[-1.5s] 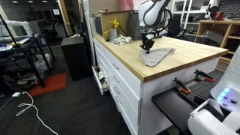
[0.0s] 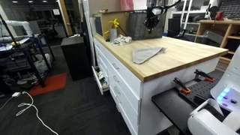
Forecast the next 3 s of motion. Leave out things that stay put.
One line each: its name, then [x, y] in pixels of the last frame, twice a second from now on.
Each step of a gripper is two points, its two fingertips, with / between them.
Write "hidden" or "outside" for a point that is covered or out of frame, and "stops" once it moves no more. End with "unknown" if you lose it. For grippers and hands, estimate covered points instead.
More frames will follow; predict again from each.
gripper: [150, 34]/[150, 34] [156, 18]/[156, 18] [163, 12]/[162, 12] [161, 11]/[157, 12] [158, 10]/[147, 11] [160, 6]/[148, 7] [162, 4]/[149, 5]

